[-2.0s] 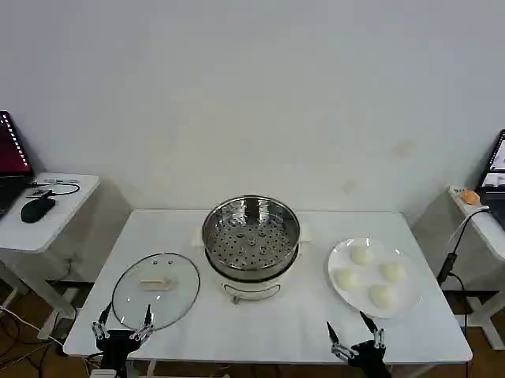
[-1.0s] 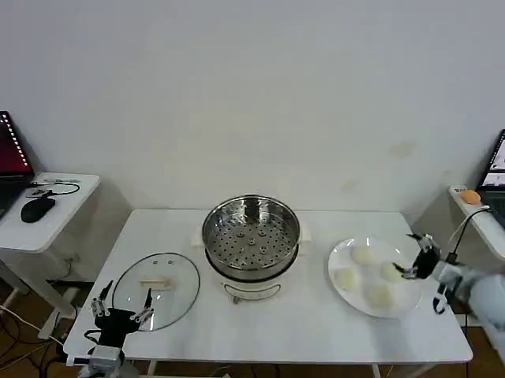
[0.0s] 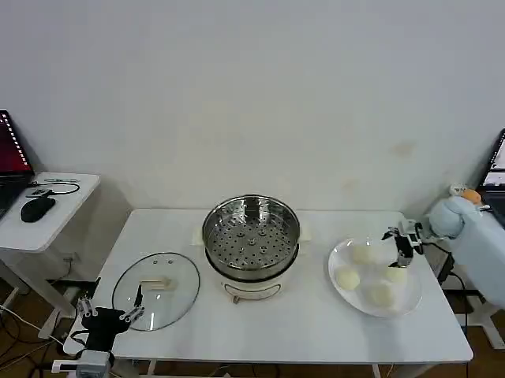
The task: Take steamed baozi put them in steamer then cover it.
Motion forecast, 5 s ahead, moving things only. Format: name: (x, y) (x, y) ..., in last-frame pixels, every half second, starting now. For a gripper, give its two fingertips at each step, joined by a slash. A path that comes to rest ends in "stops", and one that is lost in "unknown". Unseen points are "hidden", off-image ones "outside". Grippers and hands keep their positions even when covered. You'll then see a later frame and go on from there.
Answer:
white baozi: (362, 254) (362, 254) (362, 254) (356, 248) (331, 220) (306, 191) (269, 192) (259, 205) (252, 216) (248, 220) (245, 221)
robot's left gripper: (108, 273)/(143, 280) (101, 275)/(137, 281) (99, 278)/(134, 283) (97, 278)/(133, 283) (99, 276)/(134, 282) (96, 277)/(132, 283) (91, 278)/(128, 283) (90, 282)/(127, 286) stops
robot's right gripper: (382, 265)/(377, 242) (367, 263)/(362, 242) (362, 266)/(357, 247) (363, 264)/(358, 247) (360, 237)/(355, 220) (313, 196)/(303, 177) (266, 209)/(249, 193) (260, 222)/(241, 213) (260, 223)/(242, 217) (257, 228)/(237, 222) (259, 223)/(237, 216)

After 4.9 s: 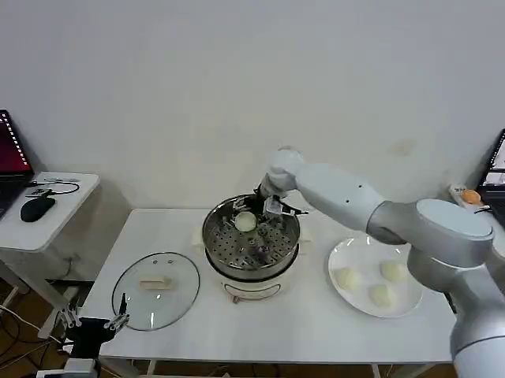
white baozi: (346, 278) (346, 278) (346, 278) (346, 278) (346, 278) (346, 278) (347, 278) (348, 276) (345, 265) (308, 252) (270, 239)
robot's left gripper: (89, 284)/(126, 288) (93, 279)/(129, 284) (105, 267)/(140, 275) (103, 265)/(139, 273) (101, 267)/(137, 274) (102, 268)/(137, 276) (101, 269)/(136, 277) (101, 269)/(137, 276) (103, 266)/(138, 274) (100, 260)/(137, 268) (99, 257)/(136, 264)
robot's right gripper: (258, 225)/(235, 219) (279, 201)/(256, 189) (348, 219)/(331, 198) (368, 274)/(356, 249) (362, 289)/(352, 265) (353, 292)/(344, 269) (350, 290)/(343, 273) (351, 289)/(345, 274) (355, 268)/(350, 252) (331, 217)/(326, 199) (268, 221)/(264, 203)

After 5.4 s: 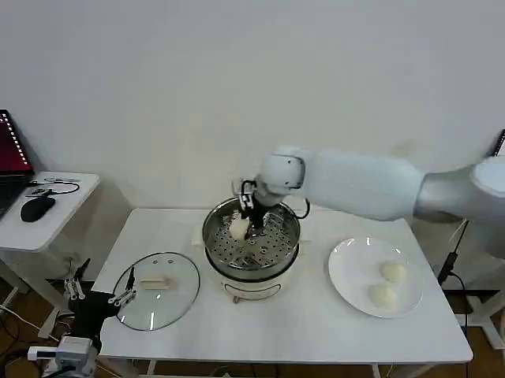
white baozi: (240, 228) (233, 233) (227, 238) stops
white baozi: (382, 295) (382, 295) (382, 295) (382, 295) (382, 295) (382, 295) (382, 295) (382, 295) (382, 295) (382, 295) (360, 268)
robot's left gripper: (96, 255)/(134, 262) (96, 254)/(134, 261) (96, 254)/(134, 261) (97, 253)/(135, 260) (103, 254)/(140, 262) (104, 255)/(140, 264) (104, 259)/(140, 267) (102, 264)/(138, 272) stops
robot's right gripper: (241, 242)/(237, 224) (227, 249)/(225, 232) (225, 254)/(222, 230) (229, 250)/(225, 226) (280, 231)/(273, 206) (359, 251)/(349, 226) (398, 296)/(386, 271) (397, 306)/(384, 281) (388, 306)/(376, 282) (384, 305)/(376, 288) (384, 296)/(377, 279)

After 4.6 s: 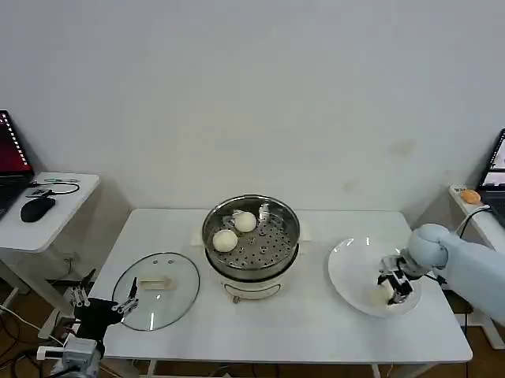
white baozi: (382, 295) (355, 261) (328, 228) (292, 205) (254, 235) (247, 255) (249, 258) stops
robot's left gripper: (102, 265)/(137, 272) (100, 263)/(136, 270) (97, 263)/(134, 270) (87, 265)/(125, 271) (77, 266)/(116, 272) (77, 265)/(115, 271) (77, 266)/(115, 271) (80, 263)/(118, 269) (89, 257)/(126, 264) (96, 255)/(133, 263) (95, 257)/(132, 265)
robot's right gripper: (384, 305)/(376, 288) (383, 288)/(376, 271) (356, 226)/(349, 208) (293, 216)/(283, 199) (258, 249)/(243, 235) (256, 267)/(240, 255) (261, 272)/(238, 257) (265, 247)/(244, 228) (328, 221)/(315, 198) (383, 252)/(374, 228) (400, 271)/(394, 248)

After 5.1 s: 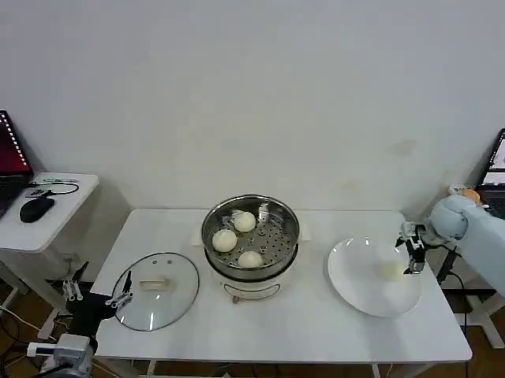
white baozi: (393, 272) (393, 272) (393, 272) (395, 261) (336, 237) (278, 213) (268, 218) (269, 230) stops
robot's left gripper: (95, 258)/(132, 266) (95, 258)/(132, 266) (95, 258)/(132, 266) (94, 256)/(131, 264) (93, 254)/(131, 261) (89, 249)/(126, 257) (86, 247)/(125, 255) (85, 246)/(124, 254) (85, 246)/(124, 254) (89, 246)/(127, 252) (84, 246)/(123, 249)
robot's right gripper: (400, 274)/(394, 251) (395, 281)/(390, 259) (393, 281)/(389, 265) (393, 270)/(390, 254) (337, 209)/(333, 192) (271, 218)/(268, 199) (263, 233)/(262, 216) (267, 241)/(266, 224) (268, 243)/(267, 220) (266, 225)/(268, 200) (269, 196)/(283, 172)

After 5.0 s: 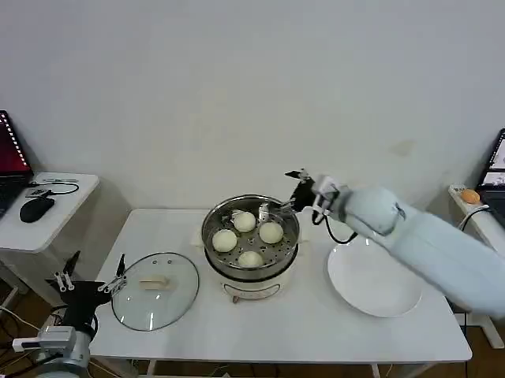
glass lid with cream handle: (156, 291) (156, 291) (156, 291) (156, 291) (156, 291) (156, 291) (156, 290) (154, 288) (144, 281) (129, 266) (152, 247)
robot's left gripper: (84, 246)/(123, 249) (94, 253)/(129, 262) (120, 262)/(137, 279) (143, 271)/(150, 289) (151, 267)/(155, 284) (151, 259)/(155, 276) (153, 265)/(153, 265) (155, 267)/(155, 267) (149, 258)/(149, 258) (125, 246)/(125, 246) (142, 219)/(142, 219)
robot's right gripper: (269, 196)/(283, 172) (334, 184)/(361, 170) (386, 241)/(415, 235) (391, 267)/(421, 262) (390, 278)/(421, 275) (387, 285)/(418, 281) (383, 288)/(414, 284) (376, 289)/(407, 285) (371, 284)/(402, 279) (360, 282)/(390, 275) (356, 284)/(386, 277)

